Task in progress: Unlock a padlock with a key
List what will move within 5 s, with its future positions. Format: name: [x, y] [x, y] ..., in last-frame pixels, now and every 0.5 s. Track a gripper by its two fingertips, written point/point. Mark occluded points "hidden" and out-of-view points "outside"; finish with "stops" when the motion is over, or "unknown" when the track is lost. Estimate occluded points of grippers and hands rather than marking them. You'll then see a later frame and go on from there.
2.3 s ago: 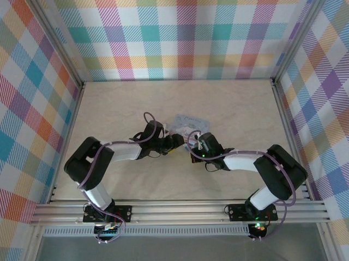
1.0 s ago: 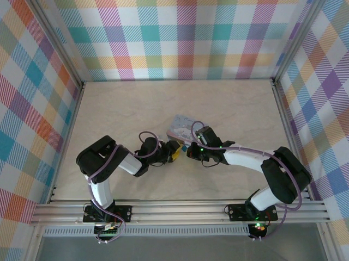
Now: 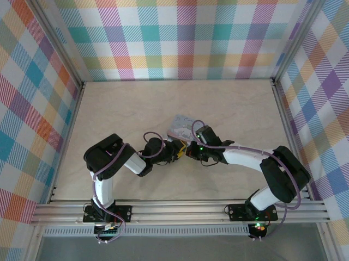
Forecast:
robot's right gripper: [187, 152]/[187, 152] [186, 151]/[187, 151] [186, 146]/[191, 148] [193, 140]/[202, 143] [201, 130]/[219, 130] [199, 137]/[216, 124] [198, 154]/[206, 135] [193, 160]/[195, 140] [191, 160]/[192, 146] [189, 154]/[189, 147] [188, 151]/[189, 148]

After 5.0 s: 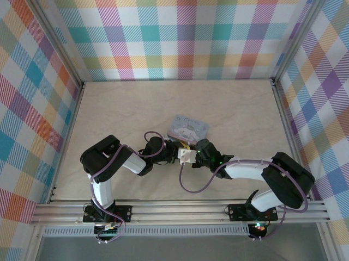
robot's left gripper: [185, 145]/[185, 144] [185, 145]/[185, 144] [185, 144]/[185, 143] [185, 144]/[185, 143] [185, 144]/[185, 142] [183, 147]/[186, 141] [166, 138]/[171, 129] [153, 117]/[165, 111] [164, 120]/[175, 116] [168, 119]/[177, 116] [165, 121]/[172, 118]

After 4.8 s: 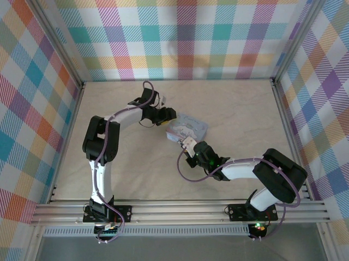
light blue cartoon tin box: [187, 130] [183, 132] [179, 135] [177, 137] [176, 138] [175, 138] [174, 136] stops
small teal padlock: [182, 146] [182, 147] [182, 152] [183, 153] [182, 155] [181, 155] [181, 153] stops
small silver key: hidden hidden [185, 156] [186, 157] [183, 159] [182, 160] [180, 158] [179, 156] stops
robot's left gripper: [168, 119]/[176, 117] [160, 124]/[168, 121] [155, 130]/[162, 126] [152, 135]/[159, 130] [150, 138]/[157, 133] stops
robot's right gripper: [187, 148]/[187, 148] [186, 151]/[187, 150] [186, 157]/[186, 156] [188, 157]/[188, 157] [186, 158]/[189, 157] [187, 153]/[193, 150] [182, 142]/[189, 139] [185, 142]/[192, 139] [182, 146]/[189, 144] [178, 145]/[183, 144] [177, 145]/[181, 144]

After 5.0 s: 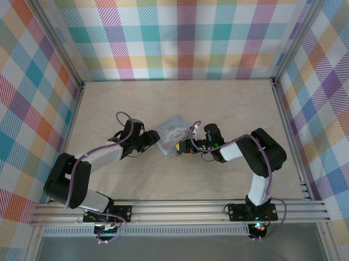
light blue cartoon tin box: [173, 134] [173, 135] [174, 136] [174, 136] [174, 137] [174, 137] [174, 137] [174, 136] [174, 134] [175, 131] [175, 126]
small teal padlock: [179, 151] [180, 152] [182, 153] [182, 154] [182, 154] [182, 154] [183, 154] [184, 150] [186, 146] [191, 147] [196, 153]
small silver key: [177, 156] [177, 156] [182, 158] [183, 159] [182, 160] [182, 160] [182, 159] [183, 156] [183, 152] [189, 152] [195, 158]
robot's left gripper: [150, 141]/[158, 136] [150, 141]/[157, 136] [150, 141]/[157, 136] [150, 141]/[158, 136] [150, 141]/[158, 136] [150, 141]/[158, 136] [150, 141]/[158, 137] [151, 142]/[158, 137] [151, 142]/[159, 137] [150, 138]/[158, 133] [150, 127]/[159, 122]
robot's right gripper: [177, 145]/[181, 144] [178, 147]/[180, 146] [179, 147]/[180, 147] [180, 148]/[181, 148] [180, 150]/[182, 150] [181, 150]/[182, 150] [183, 149]/[183, 149] [186, 145]/[186, 145] [188, 141]/[188, 141] [193, 139]/[193, 139] [200, 153]/[201, 153]

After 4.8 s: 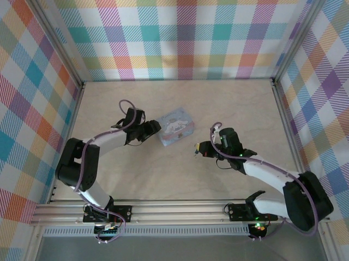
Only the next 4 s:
small teal padlock: [196, 151] [196, 156] [195, 161] [195, 164] stops
small silver key: [195, 156] [195, 161] [195, 166] [195, 169] stops
robot's left gripper: [149, 131]/[157, 126] [147, 126]/[159, 120] [135, 121]/[150, 113] [127, 124]/[141, 116] [105, 127]/[122, 117] [90, 140]/[109, 129] [98, 132]/[118, 127] [106, 130]/[125, 128] [108, 127]/[126, 125]
robot's right gripper: [199, 146]/[199, 146] [200, 161]/[200, 161] [196, 160]/[197, 160] [194, 158]/[198, 159] [201, 134]/[218, 133] [233, 129]/[253, 130] [236, 127]/[254, 129] [232, 127]/[249, 127] [232, 126]/[249, 126]

